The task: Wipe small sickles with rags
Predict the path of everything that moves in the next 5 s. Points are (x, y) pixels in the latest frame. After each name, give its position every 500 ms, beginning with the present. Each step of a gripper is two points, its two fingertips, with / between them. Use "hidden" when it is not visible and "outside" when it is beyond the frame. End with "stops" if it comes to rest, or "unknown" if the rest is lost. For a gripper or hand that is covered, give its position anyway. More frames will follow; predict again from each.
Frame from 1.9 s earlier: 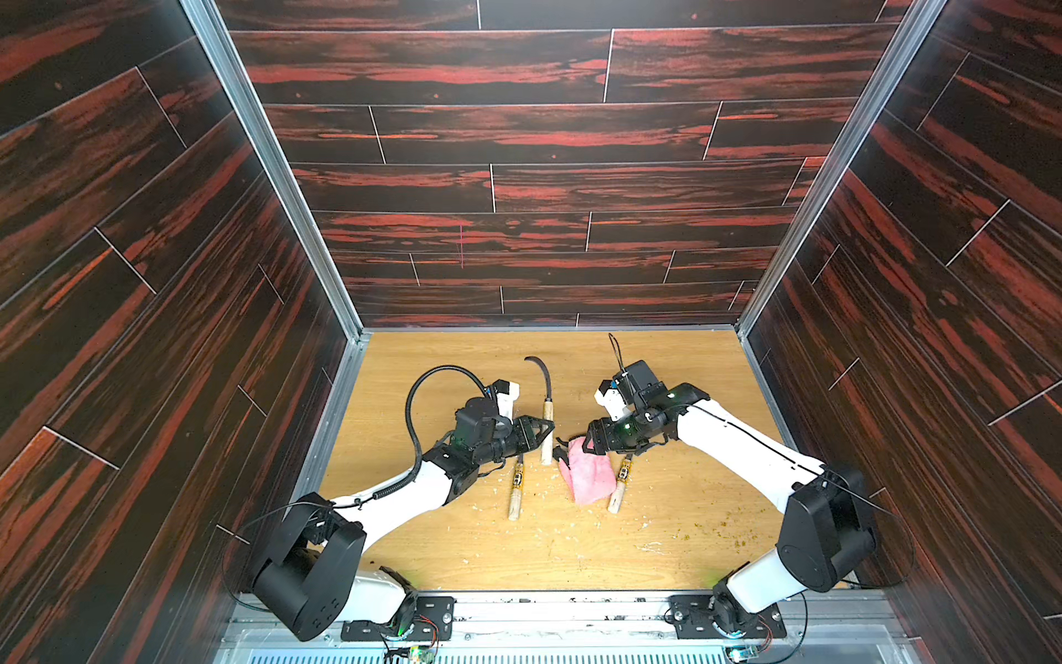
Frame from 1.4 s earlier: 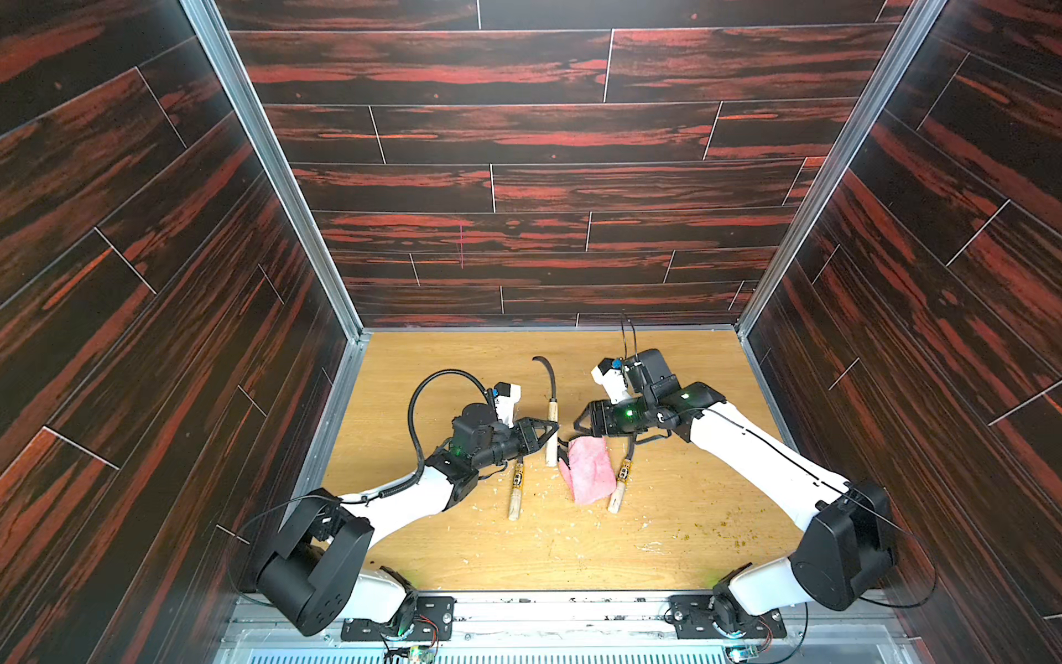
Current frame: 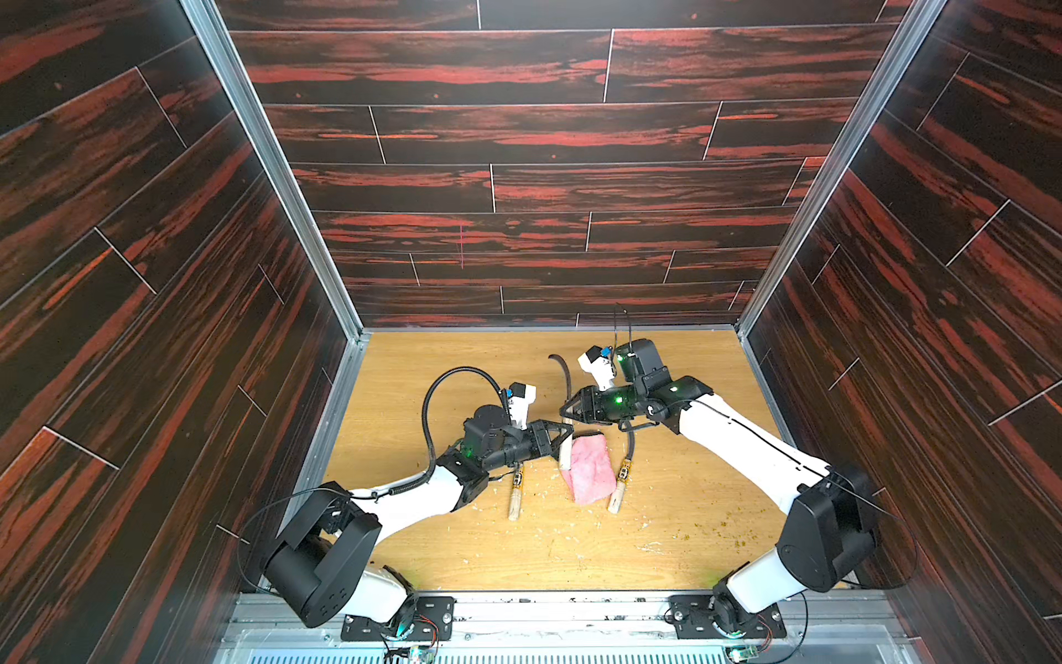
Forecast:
small sickle with plain pale handle: (566, 417) (566, 415) (567, 414) (568, 413) (554, 422) (532, 422) (531, 428) (533, 434) (538, 431) (549, 422) (558, 417)
pink rag with black trim: (587, 468) (587, 468) (587, 468) (587, 468) (587, 468) (587, 468) (587, 470) (585, 469) (587, 449) (595, 408) (590, 387)
left gripper: (574, 428)/(569, 438) (575, 428)/(572, 438) (580, 428)/(576, 440) (585, 428)/(581, 442) (572, 437)/(568, 449) (555, 437)/(550, 449) (552, 444)/(547, 455) (555, 452)/(550, 460) (564, 446)/(560, 453) (577, 431)/(573, 437) (585, 429)/(582, 436)
right gripper: (559, 408)/(563, 417) (559, 408)/(563, 417) (559, 408)/(563, 416) (559, 407)/(563, 415) (567, 408)/(570, 416) (580, 427)/(583, 438) (580, 447)/(585, 459) (577, 457)/(582, 468) (582, 442)/(585, 449) (593, 408)/(595, 413) (588, 387)/(590, 392)

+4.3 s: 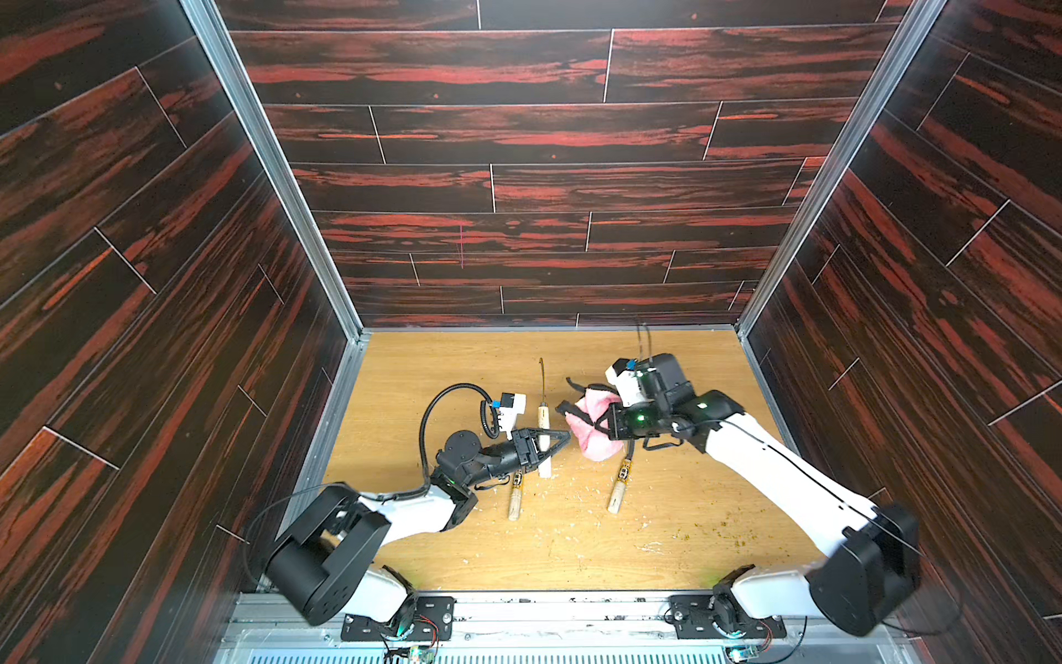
small sickle with plain pale handle: (544, 425) (556, 418) (562, 415) (568, 413) (573, 426) (573, 439) (571, 448) (566, 446) (568, 439) (577, 430) (584, 418)
pink rag with black trim: (594, 422) (594, 392) (584, 381) (574, 376) (579, 368) (595, 360) (604, 358) (589, 380) (581, 368) (596, 355) (611, 364)
left gripper: (571, 433)/(568, 440) (583, 429)/(580, 435) (589, 428)/(585, 434) (598, 424)/(594, 430) (603, 446)/(600, 453) (599, 465)/(596, 472) (594, 478)/(591, 485) (587, 472)/(582, 479) (588, 468)/(583, 474) (601, 457)/(597, 464) (613, 440)/(610, 445)
right gripper: (592, 420)/(594, 427) (592, 392)/(594, 397) (581, 381)/(583, 386) (569, 378)/(571, 383) (572, 367)/(574, 372) (588, 359)/(590, 364) (598, 356)/(599, 361) (583, 379)/(585, 384) (577, 365)/(579, 370) (591, 352)/(593, 357) (607, 365)/(608, 370)

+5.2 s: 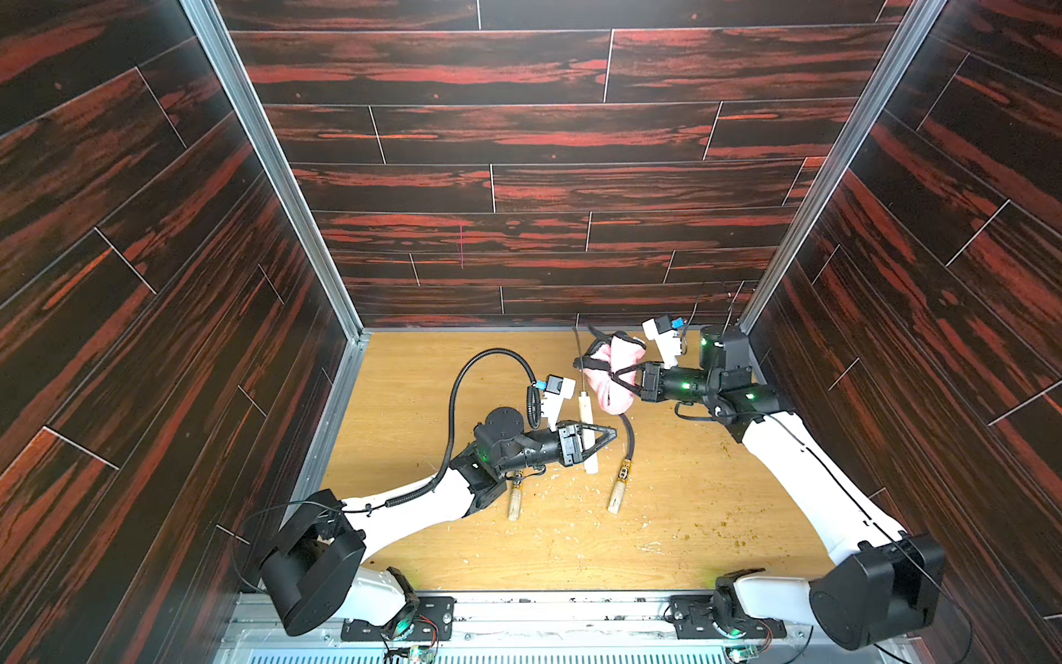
pink rag with black trim: (614, 370) (617, 367) (604, 367) (590, 359) (585, 348) (586, 342) (609, 357) (601, 369) (588, 360) (581, 341) (574, 327)
right gripper: (611, 372)/(612, 377) (616, 365)/(617, 370) (597, 370)/(599, 377) (585, 361)/(587, 366) (580, 347)/(582, 352) (582, 339)/(584, 344) (606, 357)/(607, 362) (596, 370)/(597, 377) (584, 361)/(586, 368) (578, 340)/(580, 347) (573, 325)/(575, 331)

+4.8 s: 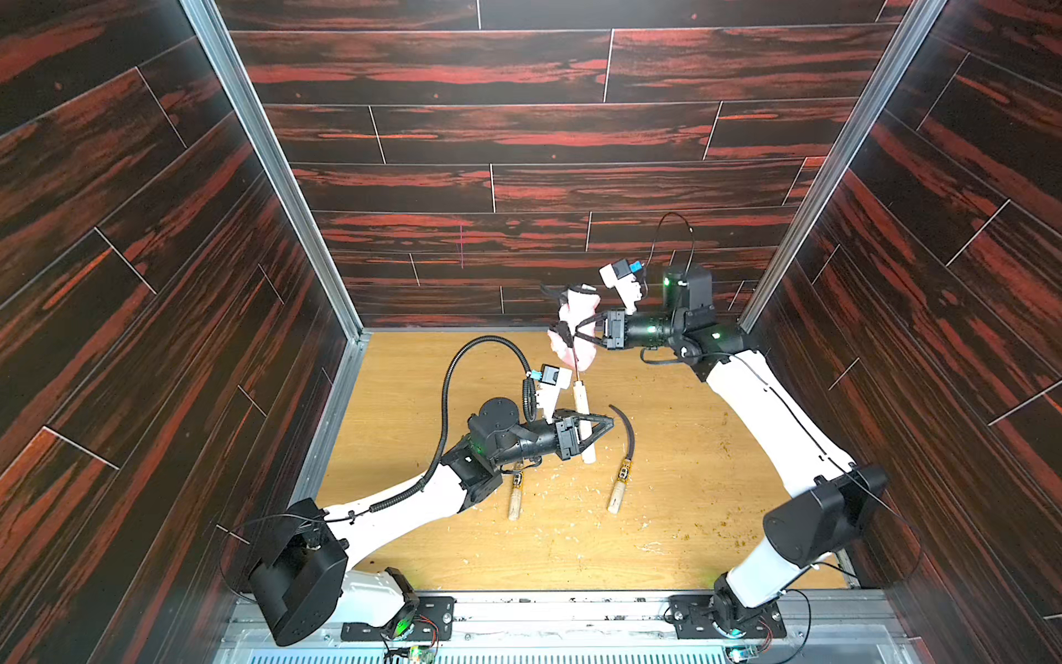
small sickle with plain pale handle: (581, 397) (579, 408) (571, 410) (574, 415) (577, 420) (576, 433) (601, 443) (619, 442) (593, 434) (583, 428) (580, 424)
pink rag with black trim: (574, 327) (574, 327) (585, 362) (605, 358) (599, 369) (590, 372) (585, 358) (593, 342) (609, 344) (596, 381) (588, 391)
left gripper: (614, 420)/(611, 427) (610, 434)/(606, 440) (604, 435)/(600, 442) (601, 440)/(597, 446) (590, 451)/(583, 456) (579, 472)/(571, 477) (596, 485)/(586, 486) (606, 491)/(596, 489) (589, 481)/(579, 479) (591, 471)/(581, 471) (592, 464)/(582, 465)
right gripper: (573, 325)/(574, 332) (574, 325)/(576, 331) (585, 360)/(586, 365) (602, 358)/(604, 363) (592, 371)/(594, 376) (585, 372)/(586, 377) (580, 358)/(582, 363) (588, 341)/(590, 346) (605, 342)/(607, 347) (592, 382)/(593, 387) (583, 392)/(585, 397)

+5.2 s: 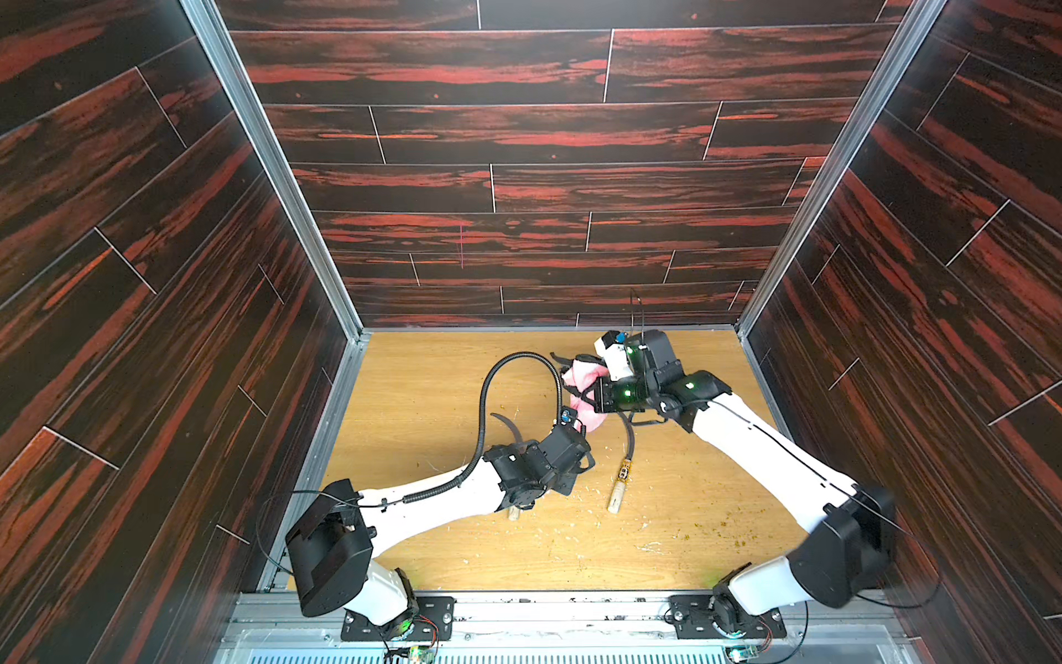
small sickle with plain pale handle: (579, 423) (581, 425) (587, 433) (589, 443) (588, 454) (589, 460) (592, 463) (594, 469) stops
pink rag with black trim: (586, 392) (586, 350) (621, 350) (643, 366) (654, 393) (660, 407) (661, 407) (662, 407) (660, 408) (645, 408) (636, 407)
left gripper: (592, 461)/(582, 463) (587, 471)/(577, 471) (597, 480)/(587, 480) (600, 484)/(589, 483) (598, 486)/(586, 483) (600, 488)/(586, 484) (604, 489)/(585, 484) (605, 485)/(582, 480) (601, 470)/(578, 466) (553, 491)/(530, 488) (538, 502)/(514, 499)
right gripper: (581, 392)/(582, 397) (581, 350)/(582, 355) (619, 349)/(620, 354) (640, 364)/(642, 369) (650, 391)/(652, 396) (655, 405)/(657, 410) (656, 405)/(658, 410) (657, 405)/(659, 410) (657, 406)/(659, 411) (641, 408)/(643, 413) (632, 407)/(634, 412)

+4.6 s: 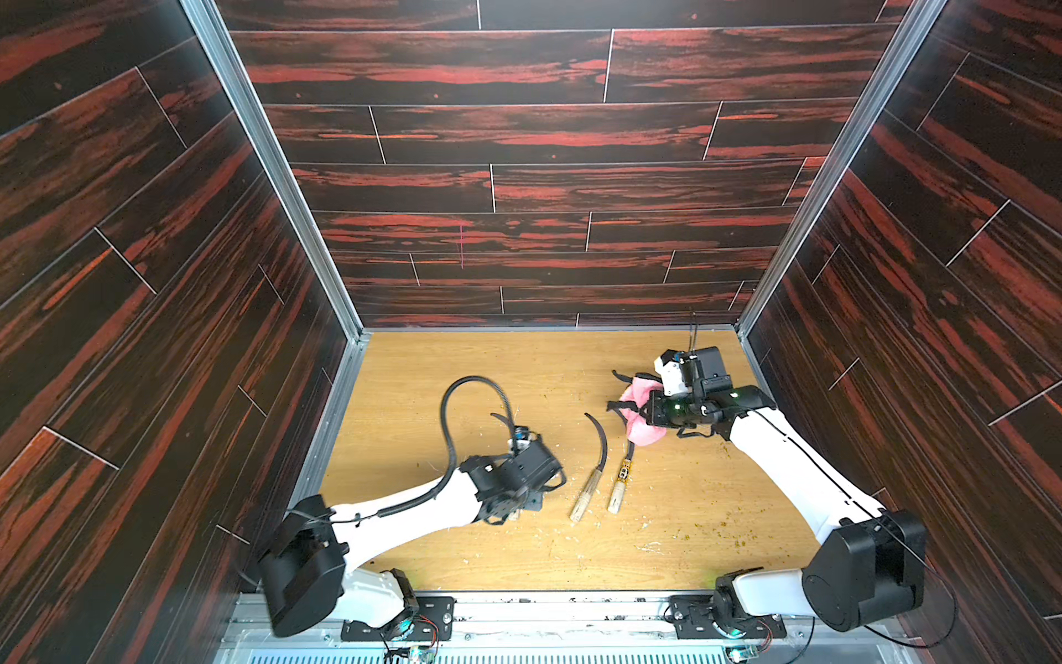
small sickle with labelled wooden handle: (518, 471) (518, 471) (518, 471) (519, 471) (517, 471) (531, 473) (551, 475) (549, 474) (540, 471) (533, 470) (527, 471)
pink rag with black trim: (642, 408) (635, 407) (631, 407) (627, 403) (614, 399) (590, 406) (571, 425) (564, 446) (539, 460) (523, 477) (529, 464)
left gripper: (546, 495)/(523, 491) (537, 504)/(513, 500) (530, 510)/(507, 507) (527, 510)/(510, 508) (524, 511)/(513, 509) (534, 515)/(523, 513) (546, 520)/(536, 516) (544, 520)/(534, 516) (539, 520)/(529, 516) (533, 520)/(523, 516) (527, 521)/(517, 517)
right gripper: (639, 408)/(640, 413) (631, 406)/(633, 411) (626, 405)/(627, 410) (622, 402)/(624, 406) (610, 398)/(612, 402) (587, 405)/(589, 410) (568, 423)/(569, 428) (560, 444)/(562, 449) (539, 456)/(540, 461) (527, 470)/(530, 475) (533, 460)/(535, 465)

